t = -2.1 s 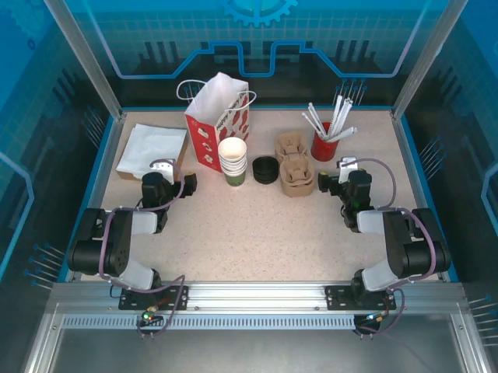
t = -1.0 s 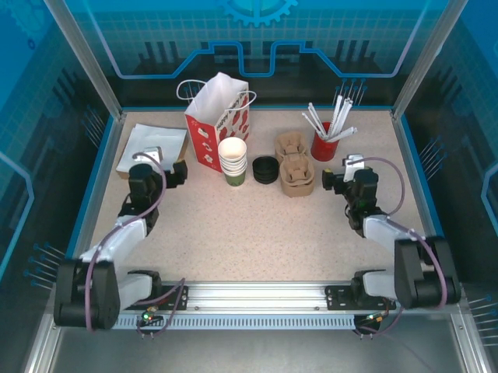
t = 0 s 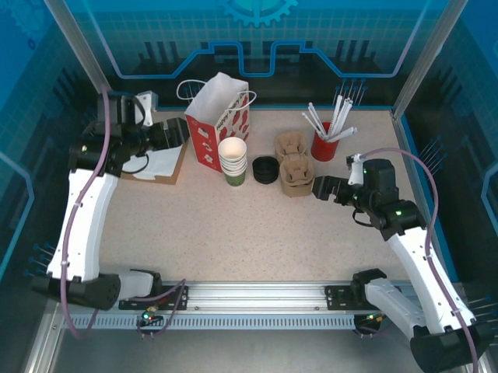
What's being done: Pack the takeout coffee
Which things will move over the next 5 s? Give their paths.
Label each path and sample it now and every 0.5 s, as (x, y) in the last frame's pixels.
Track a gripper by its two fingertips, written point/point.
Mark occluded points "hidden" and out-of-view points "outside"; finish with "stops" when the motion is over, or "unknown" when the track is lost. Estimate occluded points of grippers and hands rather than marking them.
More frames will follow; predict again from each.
red and white paper bag: (218, 122) (218, 122) (218, 122) (218, 122) (218, 122) (218, 122) (218, 122) (214, 119) (200, 118) (196, 119) (195, 120)
robot's left gripper: (159, 134)/(185, 129) (167, 110)/(193, 107) (175, 105)/(198, 103) (177, 109)/(199, 107) (178, 109)/(199, 107) (177, 109)/(199, 106) (180, 107)/(197, 105) (187, 110)/(187, 110) (174, 109)/(174, 109) (167, 109)/(176, 109) (150, 127)/(170, 123)
robot's right gripper: (316, 183)/(342, 186) (307, 187)/(333, 190) (307, 186)/(333, 189) (305, 187)/(330, 190) (284, 174)/(308, 178) (243, 148)/(260, 155) (235, 150)/(251, 157) (234, 152)/(250, 157) (232, 148)/(248, 153) (235, 148)/(249, 152) (238, 146)/(247, 147)

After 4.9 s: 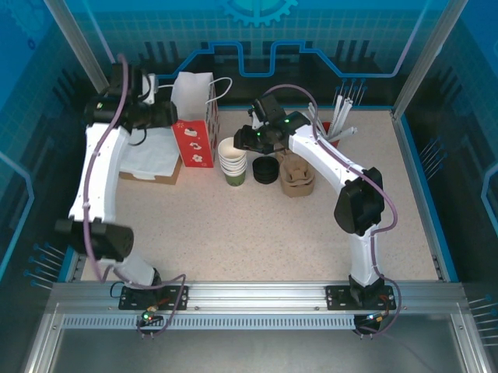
green paper cup: (233, 155) (231, 149) (230, 144) (245, 158) (256, 203) (255, 213) stops
robot's left gripper: (152, 117)/(171, 115) (166, 172)/(183, 165) (175, 183)/(192, 173) (181, 195)/(196, 181) (193, 209)/(204, 193) (194, 209)/(205, 193) (191, 206)/(204, 191) stops
robot's right gripper: (237, 146)/(248, 148) (242, 147)/(246, 147) (243, 135)/(244, 135) (268, 138)/(268, 138) (269, 201)/(270, 201) (263, 203)/(270, 202) (258, 174)/(270, 169) (253, 167)/(263, 163) (253, 171)/(263, 168) (255, 172)/(263, 169) (256, 172)/(260, 171)

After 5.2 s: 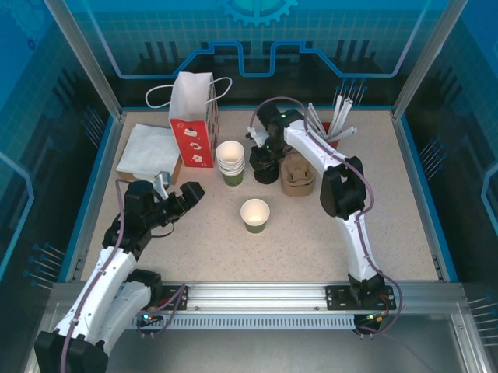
black cup lid: (266, 167) (266, 167) (265, 168) (264, 169) (262, 171) (262, 171) (263, 171) (265, 169) (265, 161) (270, 147) (282, 144)
robot's left gripper: (190, 202)/(204, 189) (189, 192)/(204, 181) (189, 192)/(204, 181) (189, 194)/(204, 183) (190, 195)/(204, 184) (190, 195)/(204, 184) (190, 195)/(204, 184) (190, 196)/(204, 185) (189, 194)/(204, 184) (194, 166)/(211, 170) (245, 145)/(260, 175)
robot's right gripper: (254, 169)/(258, 168) (255, 164)/(263, 161) (254, 172)/(261, 169) (251, 172)/(261, 170) (250, 174)/(260, 170) (249, 173)/(260, 169) (250, 175)/(260, 171) (252, 175)/(258, 172) (252, 168)/(255, 167) (261, 141)/(264, 141) (280, 135)/(281, 137)

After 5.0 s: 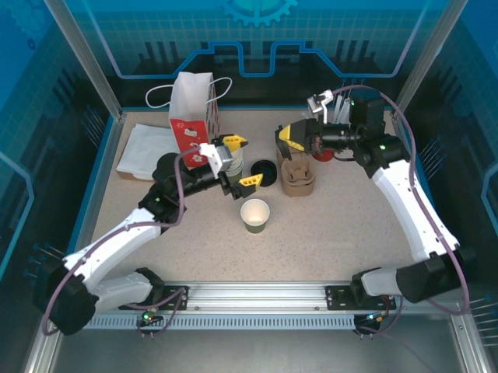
black cup lid: (283, 144) (283, 148) (283, 152) (280, 159) (266, 186) (255, 205) (252, 210) (254, 211) (255, 211) stops
robot's left gripper: (247, 143)/(262, 175) (276, 136)/(287, 171) (278, 137)/(287, 167) (278, 143)/(286, 169) (261, 170)/(265, 197) (253, 202)/(251, 225) (251, 204)/(247, 224) (255, 202)/(251, 222) (256, 203)/(252, 223) (258, 202)/(253, 223) (259, 199)/(255, 221)
robot's right gripper: (281, 136)/(282, 138) (287, 143)/(287, 145) (283, 144)/(283, 146) (281, 147)/(282, 152) (308, 170)/(327, 177) (321, 205)/(350, 209) stops

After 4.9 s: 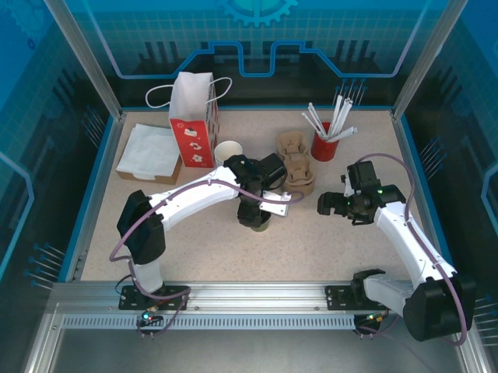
robot's left gripper: (259, 201)/(254, 222) (262, 197)/(257, 219) (260, 199)/(255, 220) (261, 198)/(255, 222) (257, 190)/(253, 218) (223, 184)/(242, 198) (231, 209)/(249, 204) (237, 212)/(252, 207) (237, 217)/(251, 212) stops
robot's right gripper: (323, 207)/(351, 212) (323, 207)/(351, 212) (323, 207)/(351, 212) (323, 207)/(351, 212) (320, 208)/(347, 212) (292, 202)/(312, 201) (267, 201)/(284, 200) (264, 201)/(279, 200) (265, 204)/(279, 203) (266, 204)/(275, 204) (266, 206)/(274, 206)

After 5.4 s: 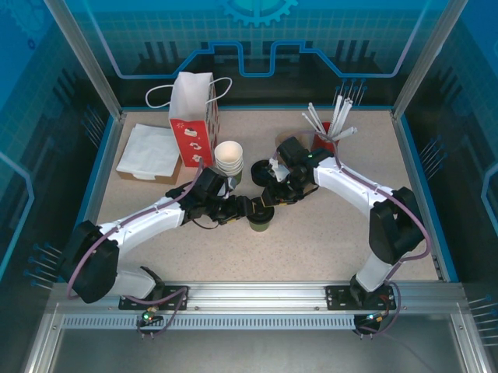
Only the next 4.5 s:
robot's left gripper: (239, 217)/(252, 212) (234, 216)/(252, 210) (227, 205)/(245, 197) (231, 205)/(247, 197) (236, 214)/(251, 208) stops
robot's right gripper: (266, 206)/(274, 205) (264, 204)/(277, 203) (267, 209)/(284, 208) (267, 214)/(282, 214) (267, 214)/(281, 215) (268, 215)/(280, 215) (267, 218)/(279, 218) (267, 221)/(278, 221) (267, 221)/(278, 221) (267, 216)/(280, 215)

